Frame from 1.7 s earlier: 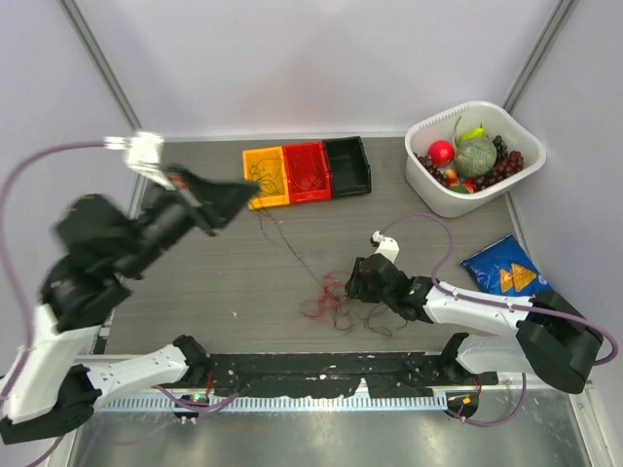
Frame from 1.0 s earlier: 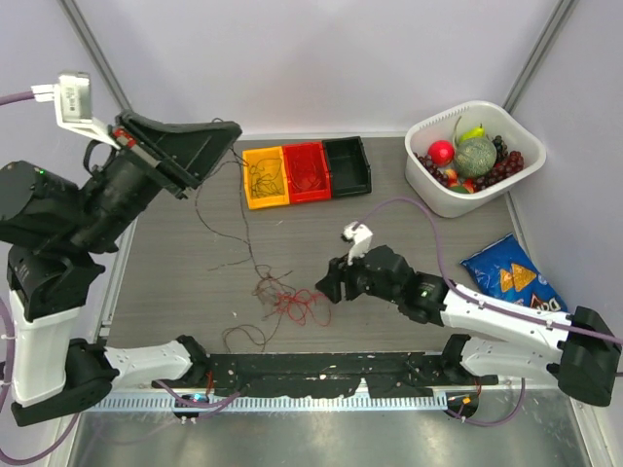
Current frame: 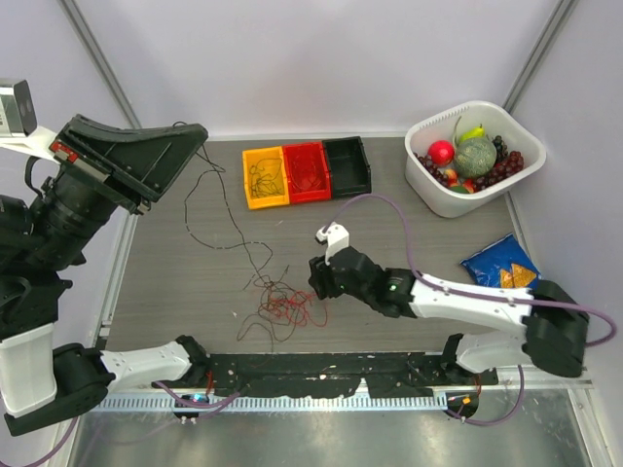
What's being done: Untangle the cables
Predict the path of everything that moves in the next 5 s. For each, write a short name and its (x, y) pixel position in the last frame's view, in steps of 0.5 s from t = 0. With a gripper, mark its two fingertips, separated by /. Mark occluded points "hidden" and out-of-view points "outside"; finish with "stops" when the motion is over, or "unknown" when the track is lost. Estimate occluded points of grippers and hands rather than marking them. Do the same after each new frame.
black cable: (219, 212) (222, 198) (237, 200) (238, 183) (228, 189) (204, 203) (137, 214) (148, 248) (177, 249) stops
red cable: (295, 307) (297, 307) (306, 307) (352, 289) (370, 276) (372, 280) (372, 280) (372, 280) (372, 281) (367, 289) (348, 294)
brown cable: (276, 296) (266, 293) (292, 274) (343, 242) (379, 230) (402, 245) (419, 248) (426, 247) (387, 250) (341, 269) (331, 280)
brown cable: (263, 325) (260, 323) (269, 320) (322, 310) (381, 293) (416, 266) (436, 280) (439, 278) (411, 273) (376, 278) (348, 284)
robot's left gripper: (207, 128)/(207, 128) (224, 127)/(224, 127) (223, 116)/(223, 116) (168, 108)/(168, 108) (79, 105)/(79, 106) (41, 112)/(41, 112) outside outside (69, 142)/(69, 142) (95, 131)/(96, 131) (99, 133)/(100, 132)
robot's right gripper: (309, 281)/(324, 272) (244, 252)/(257, 235) (285, 278)/(298, 272) (347, 267)/(357, 265) (397, 265)/(409, 269) (419, 262)/(419, 262) (433, 264)/(434, 264) (440, 260)/(440, 260) (381, 257)/(404, 262) (347, 288)/(370, 282) (356, 320)/(377, 314)

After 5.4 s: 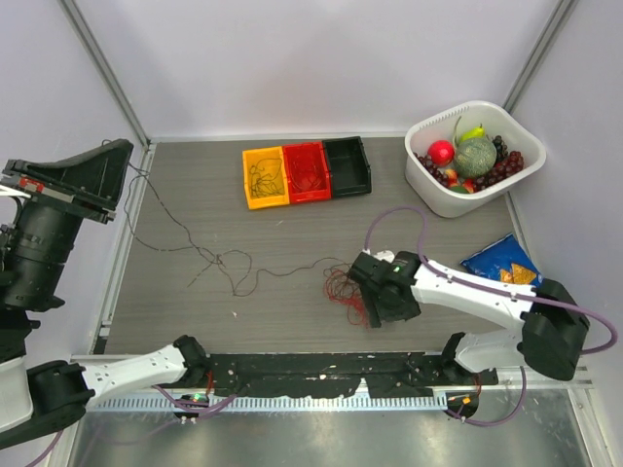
black cable: (191, 243) (204, 247) (198, 248) (189, 251) (185, 252) (183, 251) (161, 235) (200, 264) (254, 316) (261, 330) (259, 329)
robot's left gripper: (131, 140)/(132, 140) (158, 154)/(158, 154) (146, 168)/(147, 168) (123, 168)/(123, 168) (120, 165)/(120, 165) (126, 165)/(126, 165) (86, 161)/(86, 161) (207, 170)/(208, 170) (263, 260)/(263, 260) (280, 307)/(293, 304) (256, 295)/(280, 289)
robot's right gripper: (380, 325)/(405, 318) (388, 341)/(413, 329) (313, 327)/(329, 317) (268, 278)/(280, 264) (273, 276)/(285, 268) (252, 274)/(265, 277) (317, 262)/(318, 262) (362, 275)/(371, 275) (366, 275)/(386, 272) (323, 293)/(338, 290) (295, 315)/(313, 311)

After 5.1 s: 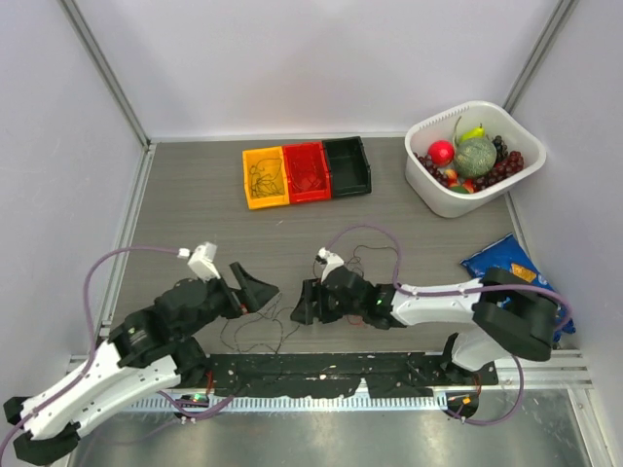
black cable: (259, 329) (251, 330) (248, 329) (247, 327) (245, 329) (248, 315) (266, 245) (245, 171) (250, 168) (259, 179) (258, 180)
robot's left gripper: (252, 294)/(276, 287) (235, 295)/(259, 288) (224, 293)/(247, 288) (223, 292)/(246, 288) (216, 292)/(237, 288) (215, 291)/(237, 287) (203, 286)/(224, 280) (201, 285)/(222, 278) (204, 281)/(228, 273) (218, 280)/(241, 271) (221, 279)/(245, 271)
robot's right gripper: (292, 317)/(310, 313) (258, 300)/(278, 301) (282, 303)/(305, 300) (262, 319)/(285, 315) (252, 313)/(275, 308) (262, 287)/(263, 287) (279, 208)/(279, 208) (258, 144)/(259, 144) (268, 150)/(268, 150) (275, 162)/(275, 162) (268, 173)/(268, 173)

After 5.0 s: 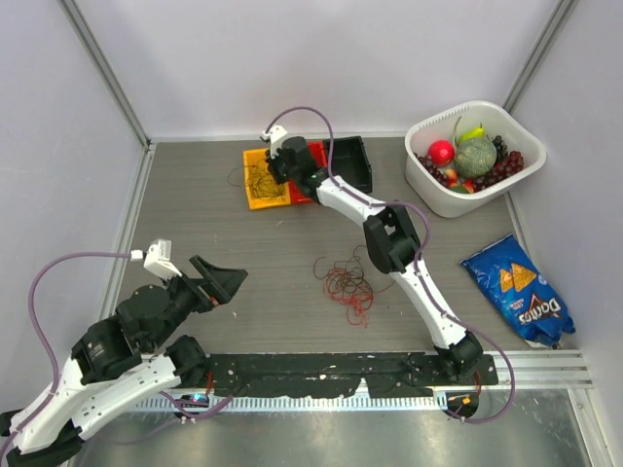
brown cable: (350, 270) (350, 270) (350, 270) (350, 270) (350, 270) (349, 269) (347, 267) (325, 257) (300, 227) (260, 237) (276, 223)
brown cable: (350, 286) (350, 286) (350, 286) (350, 286) (350, 286) (350, 286) (349, 284) (336, 295) (330, 300) (314, 325) (319, 341)
robot's left gripper: (221, 279)/(245, 270) (221, 279)/(244, 271) (226, 281)/(250, 272) (249, 283)/(275, 275) (304, 275)/(332, 276) (333, 251)/(356, 265) (339, 247)/(339, 247) (330, 232)/(331, 232) (299, 199)/(299, 200) (225, 173)/(225, 173) (253, 174)/(253, 175)
robot's right gripper: (269, 170)/(269, 170) (262, 183)/(267, 179) (262, 168)/(274, 161) (291, 171)/(312, 164) (359, 256)/(377, 257) (376, 266)/(391, 267) (362, 280)/(382, 280) (317, 267)/(333, 259) (299, 267)/(309, 262) (323, 278)/(327, 277) (318, 262)/(333, 245)

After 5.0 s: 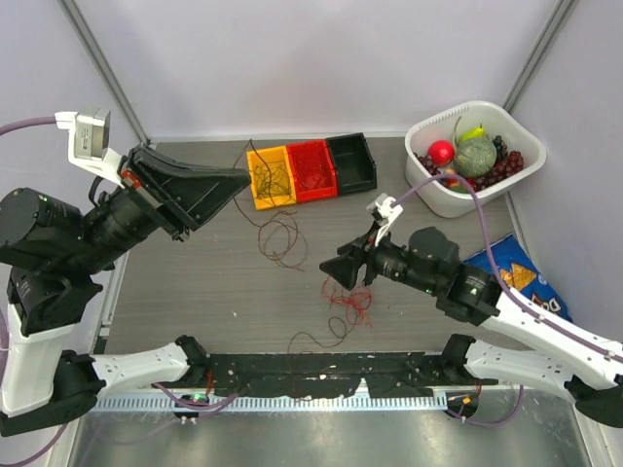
brown cable: (274, 220) (286, 252) (305, 265) (308, 267) (311, 270) (340, 198) (352, 157) (352, 149) (352, 155) (352, 164) (354, 167)
robot's left gripper: (252, 174)/(252, 174) (282, 196)/(282, 196) (296, 213)/(296, 213) (302, 223)/(303, 224) (302, 222)/(302, 222) (238, 230)/(263, 231) (262, 279)/(289, 281) (261, 282)/(286, 282) (231, 270)/(256, 267) (234, 278)/(259, 274) (262, 290)/(287, 288)
robot's right gripper: (321, 265)/(336, 250) (300, 252)/(312, 234) (330, 231)/(352, 217) (302, 264)/(316, 243) (301, 254)/(301, 253) (338, 186)/(338, 186) (348, 144)/(349, 144) (351, 129)/(352, 129) (349, 132)/(350, 132) (356, 170)/(357, 170) (353, 170)/(368, 169)

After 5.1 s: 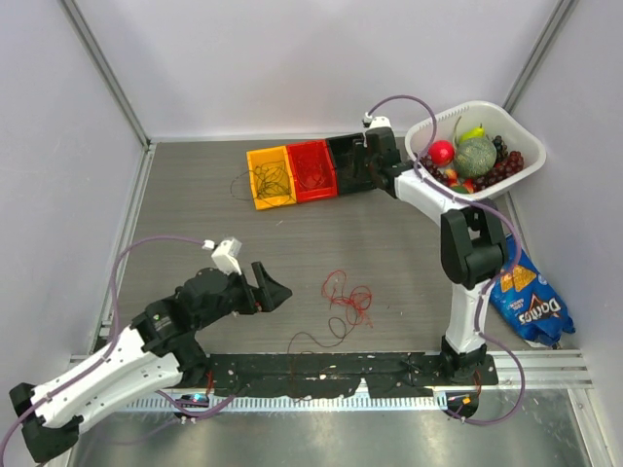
brown cable: (319, 341) (319, 341) (323, 331) (330, 278) (340, 261) (327, 258) (349, 167) (366, 113) (360, 126) (363, 94) (353, 83)
robot's left gripper: (265, 292)/(290, 291) (287, 327)/(314, 328) (315, 316)/(315, 317) (318, 248)/(318, 249) (335, 211)/(336, 211) (326, 191)/(329, 192) (213, 201)/(251, 207) (237, 242)/(273, 247) (232, 243)/(267, 248) stops
robot's right gripper: (354, 168)/(370, 167) (328, 251)/(344, 245) (354, 274)/(369, 268) (351, 273)/(365, 260) (319, 250)/(330, 227) (319, 222)/(319, 222) (344, 125)/(345, 125) (357, 74)/(358, 74) (346, 92)/(346, 92) (354, 51)/(354, 51) (351, 47)/(351, 47)

